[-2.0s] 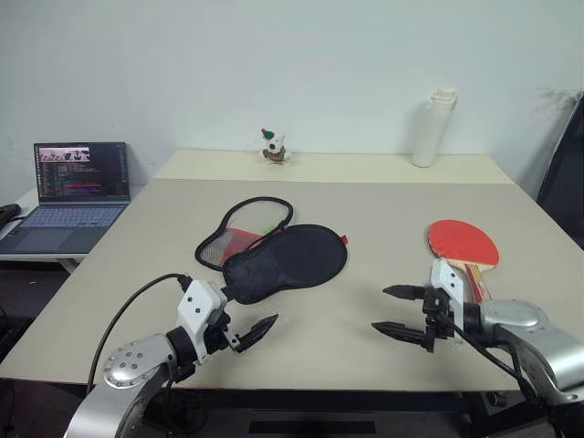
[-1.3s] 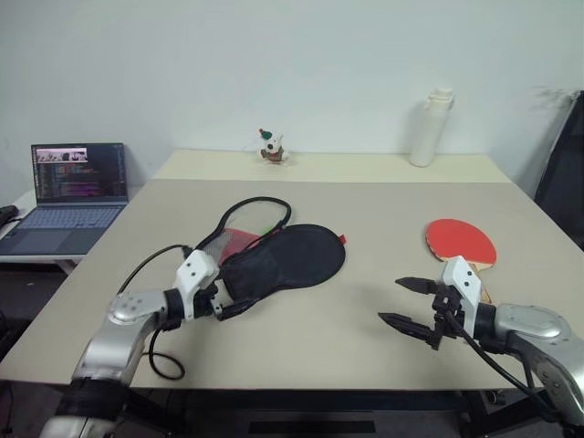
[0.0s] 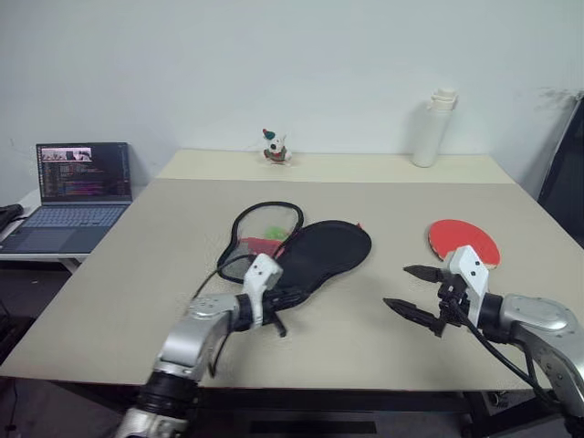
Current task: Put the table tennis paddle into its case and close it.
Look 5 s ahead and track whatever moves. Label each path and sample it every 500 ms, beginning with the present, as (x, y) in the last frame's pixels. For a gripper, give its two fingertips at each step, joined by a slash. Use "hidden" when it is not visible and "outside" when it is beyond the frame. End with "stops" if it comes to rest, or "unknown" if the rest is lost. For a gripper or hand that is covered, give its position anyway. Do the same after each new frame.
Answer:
red and black paddle case: (294, 253) (313, 248) (313, 248) (307, 248) (309, 250) (321, 258) (334, 259) (338, 259) stops
red table tennis paddle: (465, 252) (460, 249) (460, 249) (452, 247) (449, 246) (452, 246) (453, 246) (453, 246) (453, 246) (451, 246) (445, 237)
green zipper charm: (276, 235) (277, 233) (277, 233) (271, 233) (271, 235) (280, 237) (292, 238) (296, 238) stops
left gripper: (302, 290)/(307, 296) (345, 284)/(359, 297) (276, 272)/(293, 292) (262, 266)/(281, 287) (268, 263)/(287, 285) (282, 263)/(299, 289) (291, 265)/(307, 293) (296, 268)/(312, 296) (302, 270)/(316, 298) (305, 267)/(319, 295) (302, 271)/(317, 299)
right gripper: (402, 268)/(382, 299) (412, 266)/(392, 297) (381, 274)/(357, 284) (349, 268)/(327, 279) (339, 272)/(327, 280) (365, 282)/(359, 287) (401, 271)/(392, 277) (430, 248)/(411, 257) (463, 239)/(435, 249) (460, 260)/(438, 269) (460, 256)/(444, 259)

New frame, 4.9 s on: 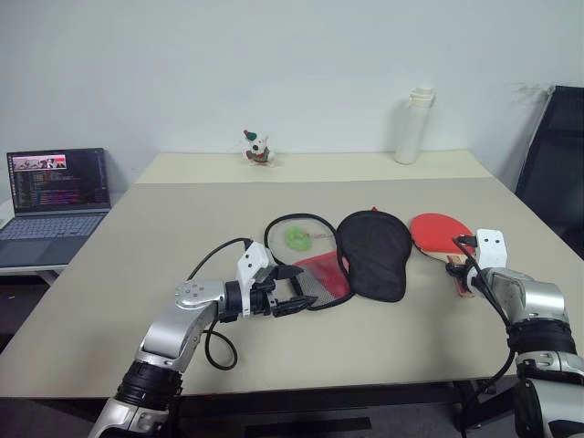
red and black paddle case: (339, 258) (339, 258) (339, 258) (339, 258) (339, 258) (341, 258) (342, 258) (353, 256) (365, 253) (377, 253) (375, 253)
red table tennis paddle: (446, 246) (440, 202) (378, 234) (377, 242) stops
left gripper: (304, 270)/(318, 297) (295, 275)/(309, 303) (296, 276)/(310, 304) (296, 275)/(310, 303) (294, 276)/(308, 305) (281, 267)/(291, 283) (269, 258)/(273, 261) (294, 248)/(298, 251) (320, 238)/(323, 241) (313, 233)/(316, 237) (297, 234)/(300, 238)
right gripper: (462, 264)/(446, 266) (453, 227)/(436, 231) (391, 260)/(376, 263) (387, 264)/(371, 266) (381, 249)/(360, 248) (400, 236)/(374, 243) (419, 223)/(389, 238) (427, 232)/(398, 246) (434, 243)/(406, 255) (426, 253)/(400, 262) (410, 258)/(386, 264)

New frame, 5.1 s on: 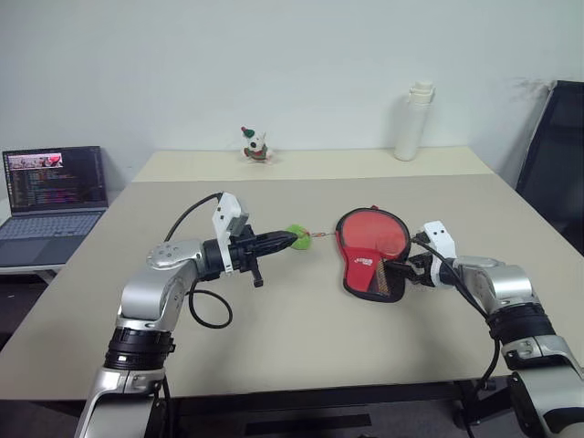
red and black paddle case: (373, 253) (368, 254) (346, 293) (344, 311) (348, 314) stops
red table tennis paddle: (375, 245) (369, 246) (346, 282) (343, 297) (346, 301) stops
green zipper charm: (297, 237) (294, 237) (294, 245) (294, 253) stops
left gripper: (296, 235)/(298, 238) (290, 265)/(292, 268) (276, 308)/(278, 312) (275, 317)/(277, 321) (268, 307)/(269, 311) (255, 262)/(265, 273) (265, 246)/(284, 260) (279, 243)/(300, 257) (270, 242)/(290, 257) (279, 245)/(299, 261) (283, 245)/(303, 261)
right gripper: (407, 259)/(384, 264) (381, 265)/(375, 268) (358, 305)/(353, 309) (358, 320)/(354, 325) (389, 313)/(369, 329) (389, 284)/(368, 305) (381, 274)/(360, 296) (368, 271)/(347, 294) (342, 272)/(320, 293) (335, 272)/(312, 294) (334, 271)/(312, 292)

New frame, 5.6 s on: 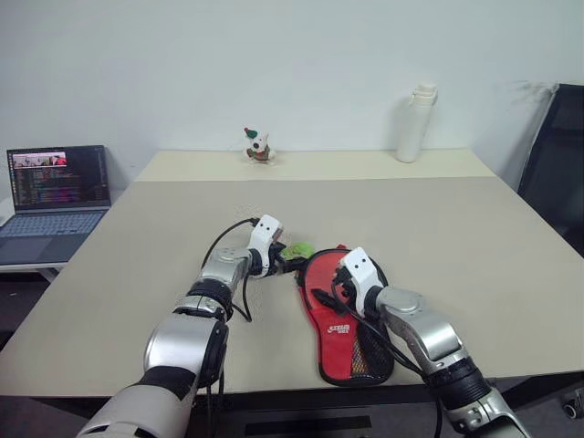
red and black paddle case: (347, 315) (347, 315) (347, 315) (348, 316) (349, 318) (353, 322) (360, 327) (358, 328) (354, 327) (352, 322) (351, 320)
red table tennis paddle: (347, 301) (347, 301) (347, 301) (347, 302) (349, 305) (353, 309) (359, 315) (357, 316) (353, 315) (352, 309) (350, 307)
green zipper charm: (297, 253) (296, 254) (299, 255) (302, 242) (304, 230) hidden hidden hidden (370, 254) (359, 249) (355, 248)
left gripper: (288, 245)/(308, 261) (285, 249)/(303, 262) (295, 255)/(299, 260) (297, 243)/(302, 247) (307, 232)/(311, 236) (343, 240)/(347, 244) (371, 251)/(375, 255) (372, 243)/(383, 259) (340, 219)/(362, 242) (307, 215)/(329, 226) (326, 237)/(343, 260)
right gripper: (333, 271)/(311, 291) (332, 269)/(310, 288) (332, 269)/(310, 287) (333, 271)/(313, 288) (335, 276)/(314, 294) (335, 294)/(313, 310) (338, 305)/(317, 318) (336, 304)/(315, 318) (337, 303)/(315, 320) (355, 296)/(332, 318) (384, 280)/(360, 302)

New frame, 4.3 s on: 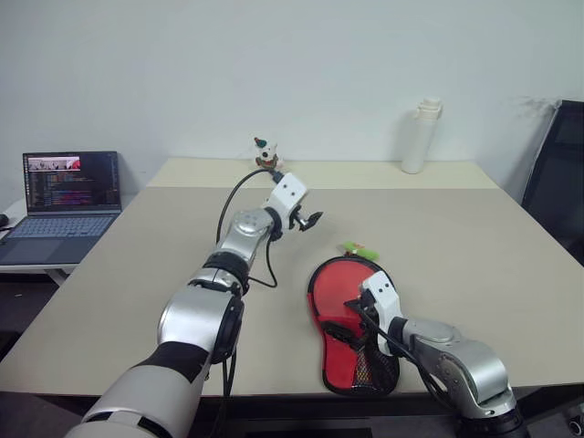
red and black paddle case: (353, 323) (351, 321) (350, 319) (350, 319) (352, 319) (352, 319) (356, 320) (362, 322) (366, 323) stops
red table tennis paddle: (352, 310) (351, 308) (349, 306) (350, 306) (352, 306) (352, 307) (356, 307) (362, 309) (366, 310) stops
green zipper charm: (360, 250) (357, 248) (353, 247) (353, 246) (355, 246) (357, 244) (372, 238) (403, 266) (426, 330) (431, 397) (414, 436)
left gripper: (299, 206)/(323, 213) (318, 228)/(337, 246) (337, 250)/(351, 280) (341, 266)/(353, 296) (337, 265)/(350, 294) (337, 265)/(350, 294) (340, 265)/(354, 294) (346, 266)/(361, 295) (351, 268)/(366, 297) (355, 269)/(370, 298) (357, 267)/(372, 297)
right gripper: (344, 303)/(320, 324) (372, 286)/(349, 308) (400, 270)/(377, 292) (396, 252)/(375, 273) (374, 244)/(355, 261) (364, 243)/(356, 251) (379, 238)/(374, 243) (408, 268)/(403, 274) (429, 334)/(422, 343) (434, 397)/(426, 408) (426, 436)/(420, 436)

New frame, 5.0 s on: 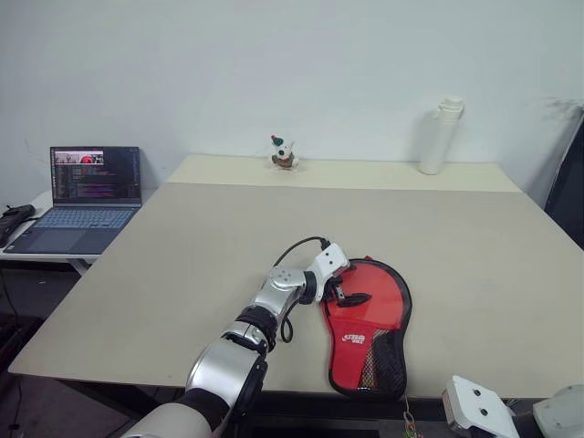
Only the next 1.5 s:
red and black paddle case: (368, 326) (368, 326) (359, 323) (355, 322)
red table tennis paddle: (368, 313) (368, 313) (359, 310) (355, 309)
green zipper charm: (414, 436) (400, 433) (380, 410) (397, 409)
left gripper: (357, 267)/(372, 297) (357, 267)/(372, 297) (313, 254)/(329, 282) (282, 256)/(299, 285)
right gripper: (426, 436)/(420, 436) (419, 433)/(411, 436) (416, 313)/(407, 327) (416, 255)/(409, 271)

